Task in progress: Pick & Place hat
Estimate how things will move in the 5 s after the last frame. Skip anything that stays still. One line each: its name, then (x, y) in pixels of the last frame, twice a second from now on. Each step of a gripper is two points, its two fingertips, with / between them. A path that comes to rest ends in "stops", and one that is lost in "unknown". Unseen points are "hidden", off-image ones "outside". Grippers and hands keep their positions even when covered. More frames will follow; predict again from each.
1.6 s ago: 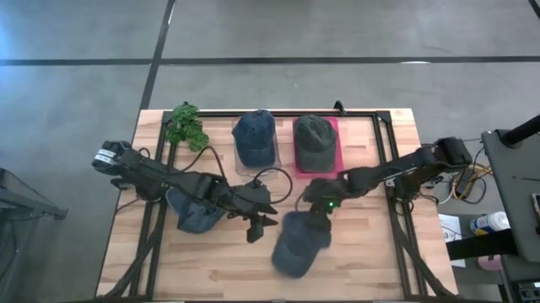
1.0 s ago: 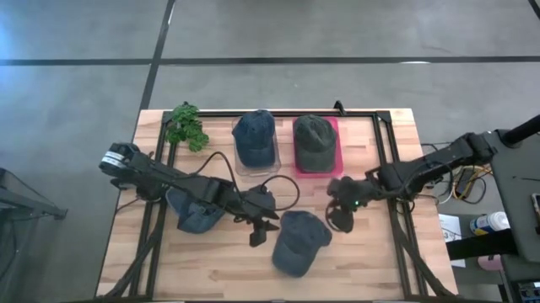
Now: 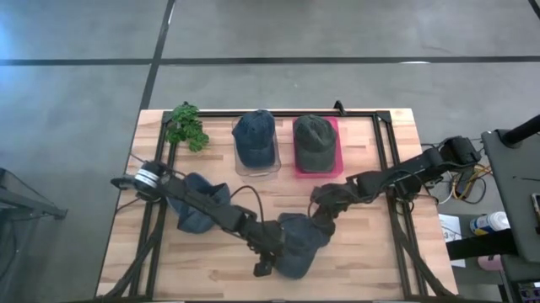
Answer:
navy blue cap: (300, 243) (300, 243) (300, 243) (301, 243) (301, 243) (301, 242) (299, 238) (296, 209) (290, 177) (276, 164) (262, 151)
robot's left gripper: (282, 258)/(281, 266) (284, 251)/(283, 260) (285, 246)/(285, 254) (285, 245)/(285, 254) (285, 245)/(285, 254) (287, 240)/(287, 248) (288, 218)/(289, 227) (278, 178)/(282, 187) (261, 165)/(265, 173) (238, 134)/(243, 141) (234, 124)/(240, 131)
robot's right gripper: (310, 227)/(312, 219) (307, 229)/(307, 222) (306, 237)/(305, 229) (314, 222)/(315, 214) (311, 232)/(312, 225) (309, 237)/(308, 233) (308, 232)/(308, 232) (304, 212)/(304, 212) (287, 162)/(286, 162) (277, 149)/(276, 148) (267, 140)/(266, 139)

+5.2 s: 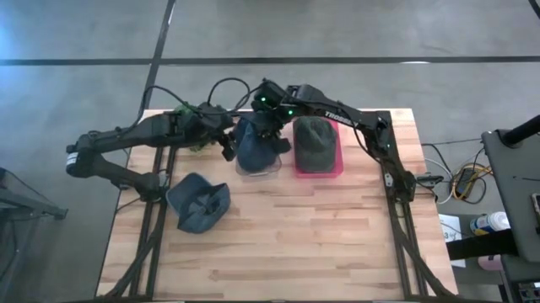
robot's left gripper: (235, 123)/(240, 131) (217, 106)/(223, 114) (227, 93)/(231, 101) (249, 100)/(250, 107) (247, 116)/(249, 122) (241, 134)/(242, 139) (236, 107)/(239, 114) (233, 108)/(236, 115) (217, 150)/(219, 157) (208, 181)/(212, 187) (220, 209)/(223, 216)
robot's right gripper: (258, 140)/(258, 139) (243, 146)/(242, 144) (256, 144)/(254, 138) (268, 138)/(269, 128) (280, 158)/(282, 149) (268, 138)/(272, 129) (283, 141)/(286, 133) (290, 149)/(294, 141) (293, 174)/(297, 165) (291, 189)/(295, 180) (293, 195)/(297, 186)

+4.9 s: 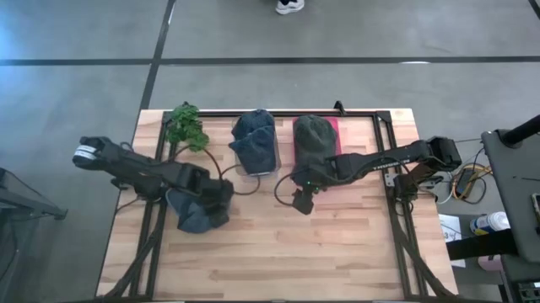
navy blue cap: (198, 203) (198, 203) (197, 200) (206, 200) (229, 212) (241, 219) (242, 220) (253, 224) (270, 228) (275, 230) (276, 231)
robot's left gripper: (222, 208)/(225, 215) (205, 201)/(209, 208) (194, 193)/(197, 200) (196, 195)/(200, 201) (231, 206)/(234, 212) (257, 216)/(259, 221) (256, 229)/(256, 235) (250, 215)/(252, 222) (284, 225)/(286, 232) (305, 222)/(305, 231) (283, 230)/(282, 238)
robot's right gripper: (293, 195)/(297, 186) (293, 199)/(297, 190) (294, 203)/(298, 194) (295, 207)/(299, 198) (305, 222)/(309, 213) (307, 223)/(311, 214) (305, 224)/(310, 215) (304, 224)/(310, 216) (320, 240)/(325, 232) (325, 247)/(330, 238) (322, 243)/(327, 234)

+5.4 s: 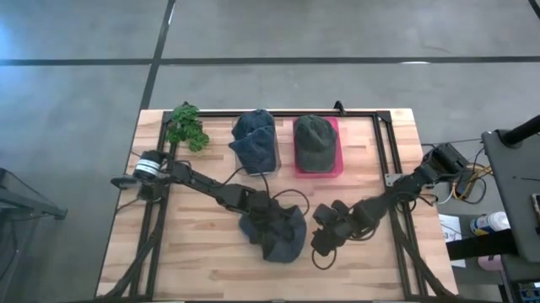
navy blue cap: (276, 231) (280, 234) (283, 237) (290, 235) (296, 232) (300, 231) (302, 231) (304, 230) (304, 228) (304, 227) (307, 224)
robot's left gripper: (267, 221)/(267, 229) (286, 223)/(286, 231) (277, 217)/(277, 225) (267, 224)/(267, 231) (272, 226)/(272, 233) (276, 230)/(278, 237) (283, 240)/(284, 248) (296, 232)/(297, 241) (284, 208)/(285, 216) (286, 212)/(286, 219) (294, 217)/(294, 219)
robot's right gripper: (314, 234)/(319, 225) (313, 233)/(317, 224) (307, 239)/(310, 230) (311, 213)/(318, 206) (326, 224)/(330, 215) (312, 250)/(315, 241) (302, 241)/(306, 233) (316, 242)/(320, 234) (319, 239)/(323, 231) (317, 240)/(322, 233) (309, 237)/(314, 229)

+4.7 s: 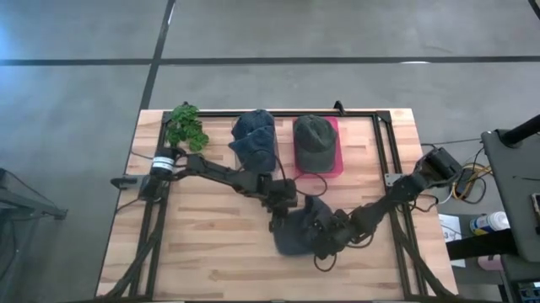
navy blue cap: (304, 227) (309, 222) (308, 198) (300, 213) (293, 229) (295, 224) (295, 224) (295, 226) (295, 201) (279, 154) (270, 146)
robot's left gripper: (288, 215)/(288, 222) (294, 208)/(294, 208) (284, 197)/(284, 197) (277, 214)/(276, 214) (271, 240)/(271, 242) (270, 230)/(269, 238) (259, 200)/(260, 208) (267, 215)/(266, 223) (269, 210)/(271, 219) (250, 205)/(254, 214) (222, 157)/(228, 164)
robot's right gripper: (315, 239)/(320, 232) (314, 232)/(318, 223) (337, 203)/(343, 195) (332, 227)/(338, 225) (327, 221)/(334, 222) (322, 228)/(332, 227) (312, 231)/(322, 230) (305, 218)/(311, 219) (304, 206)/(304, 206) (287, 157)/(287, 157) (258, 140)/(258, 140)

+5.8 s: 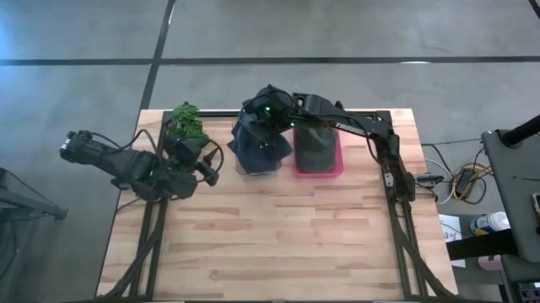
navy blue cap: (259, 142) (254, 142) (254, 147) (246, 146) (250, 146) (254, 145) (255, 144) (256, 145) stops
robot's left gripper: (210, 140)/(218, 147) (209, 135)/(217, 141) (212, 124)/(219, 130) (218, 124)/(224, 130) (225, 146)/(230, 152) (231, 150)/(236, 155) (234, 158)/(239, 163) (232, 157)/(237, 162) (232, 153)/(238, 159) (229, 145)/(234, 151) (243, 145)/(247, 152)
robot's right gripper: (246, 139)/(246, 139) (248, 136)/(248, 136) (251, 156)/(251, 156) (246, 150)/(246, 150) (244, 152)/(244, 152) (241, 147)/(240, 143) (240, 153)/(238, 146) (246, 149)/(245, 142) (256, 140)/(256, 127) (285, 142)/(290, 130) (278, 143)/(284, 133)

